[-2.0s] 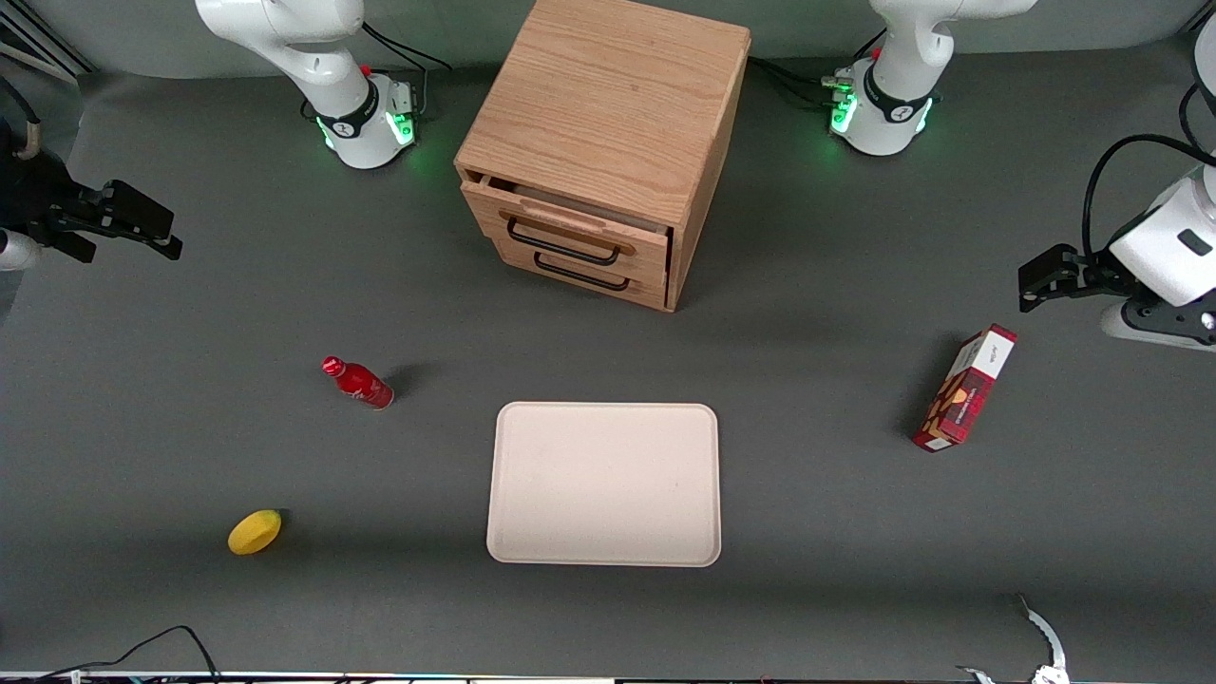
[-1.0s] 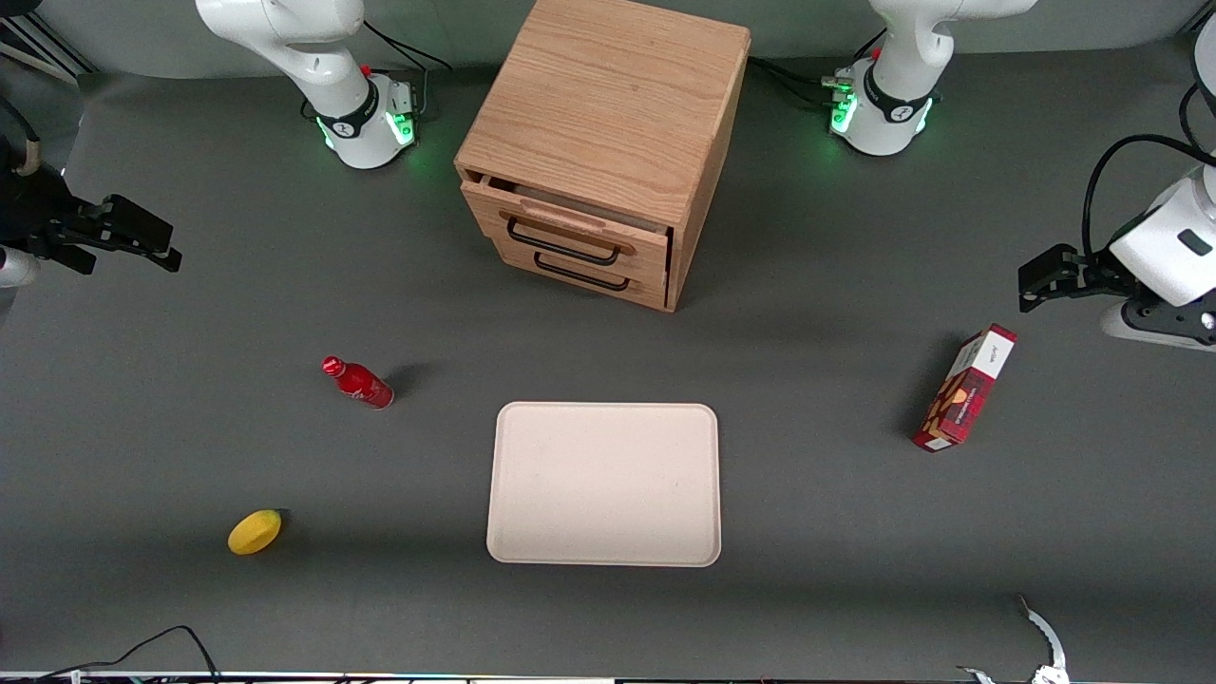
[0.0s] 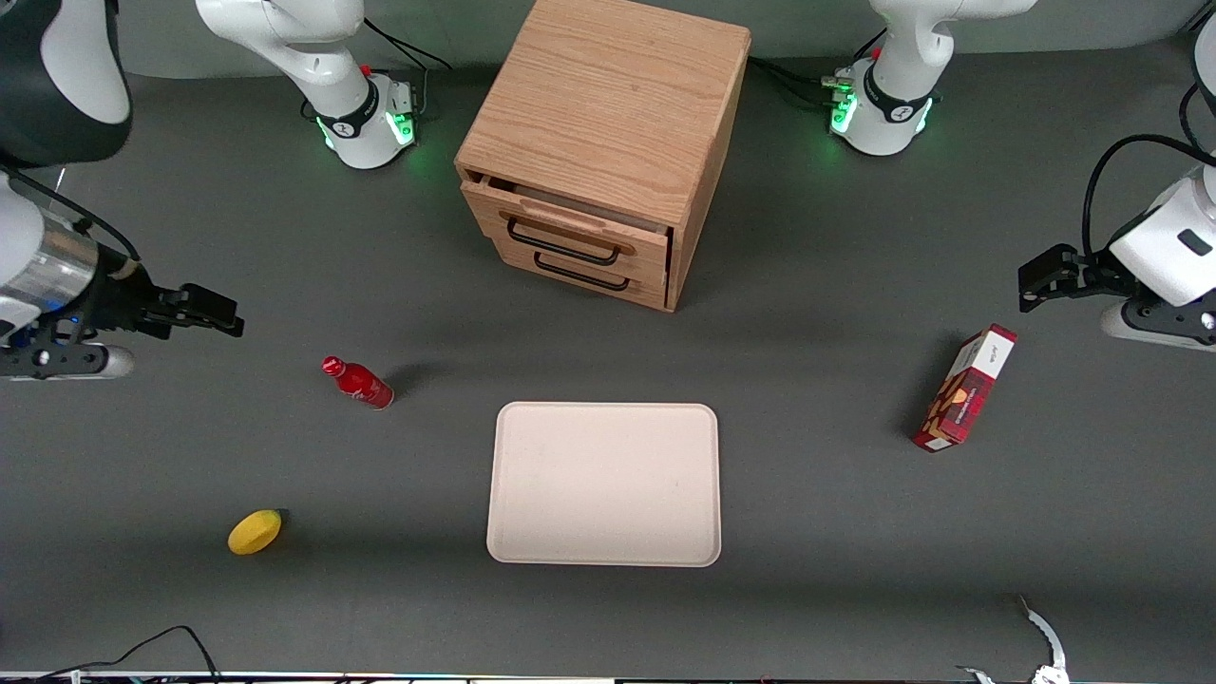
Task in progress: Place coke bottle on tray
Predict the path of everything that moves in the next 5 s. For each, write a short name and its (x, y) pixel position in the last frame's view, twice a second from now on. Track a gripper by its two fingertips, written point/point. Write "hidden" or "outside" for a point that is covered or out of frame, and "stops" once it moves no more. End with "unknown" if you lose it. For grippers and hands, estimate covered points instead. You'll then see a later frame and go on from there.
red coke bottle: (359, 384) (359, 384) (359, 384) (359, 384) (359, 384) (359, 384) (360, 384) (350, 380) (304, 364) (257, 348) (328, 376)
gripper: (174, 333)/(241, 331) (219, 349)/(280, 348) (266, 367)/(324, 364) (284, 370)/(340, 366) (297, 371)/(351, 366) (304, 369)/(355, 365) (323, 369)/(348, 367) (332, 369)/(350, 367) (297, 357)/(316, 356) (215, 328)/(238, 327) (296, 356)/(319, 357)

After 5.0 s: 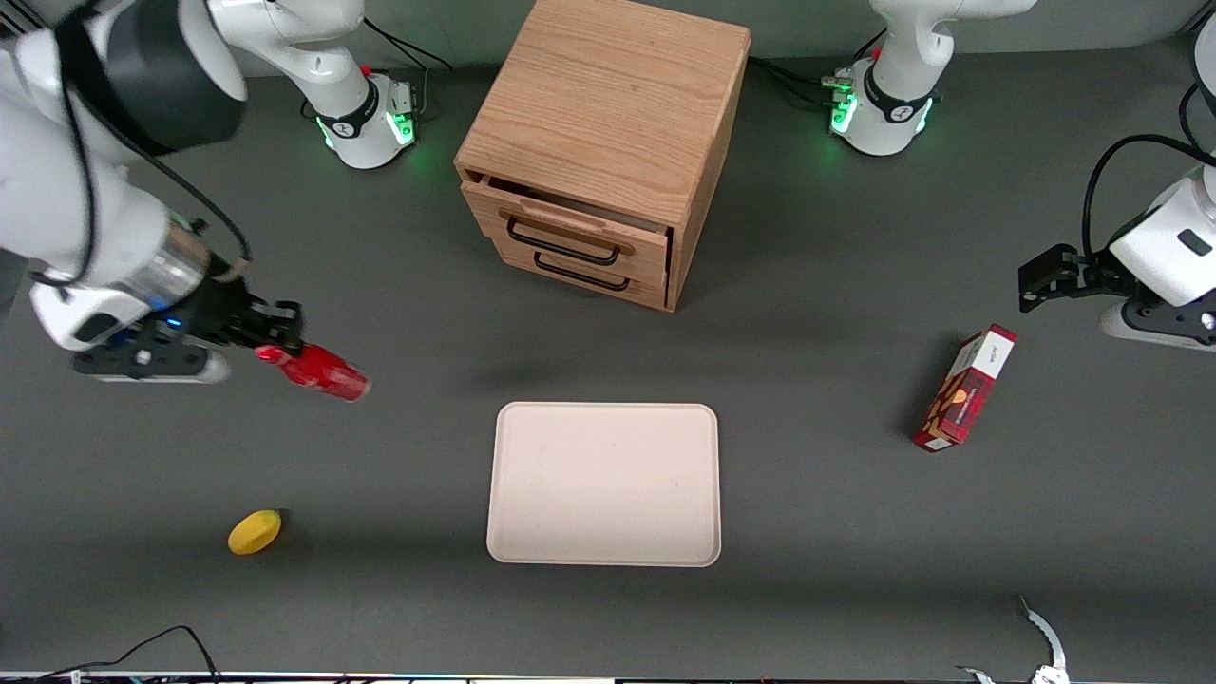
red coke bottle: (319, 371) (424, 432) (468, 500) (491, 516) (501, 526) (513, 523) stops
gripper: (284, 353)/(307, 353) (390, 419)/(413, 419) (443, 487)/(465, 487) (477, 499)/(497, 499) (476, 510)/(497, 510) (490, 507)/(510, 508) (490, 508)/(512, 510) (470, 505)/(529, 510) (465, 511)/(525, 515) (388, 473)/(453, 483) (293, 407)/(362, 412)

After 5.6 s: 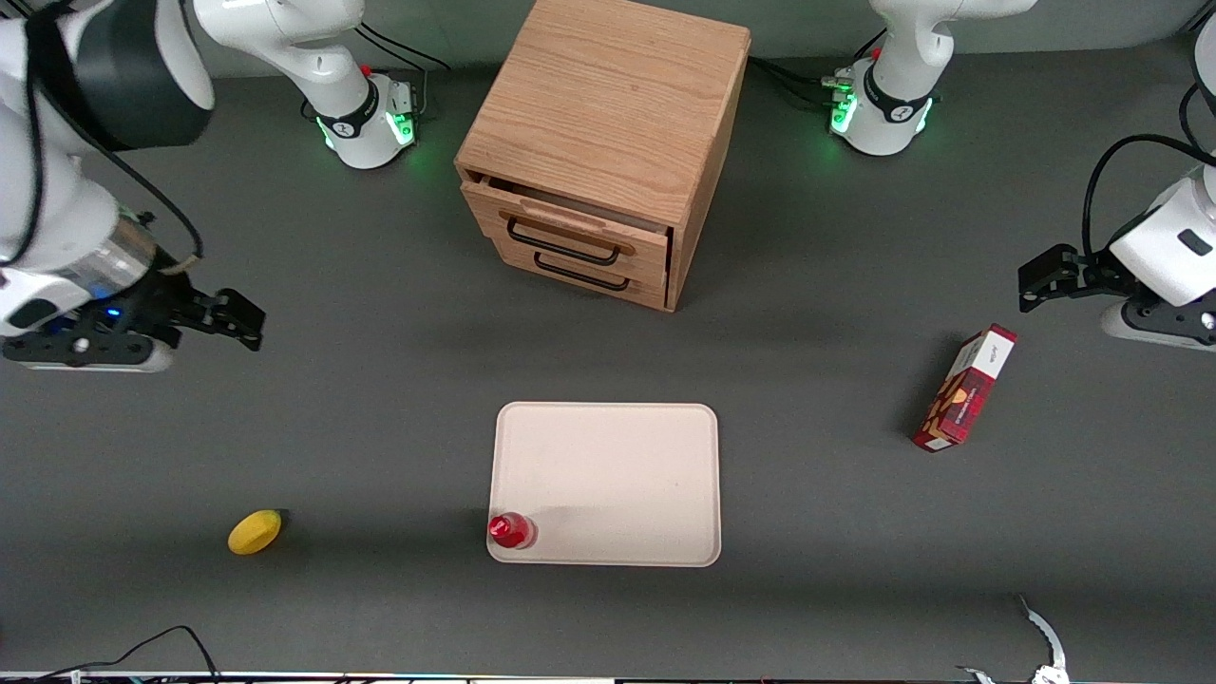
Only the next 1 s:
gripper: (180, 342)/(255, 345) (105, 306)/(187, 304) (51, 253)/(137, 247)

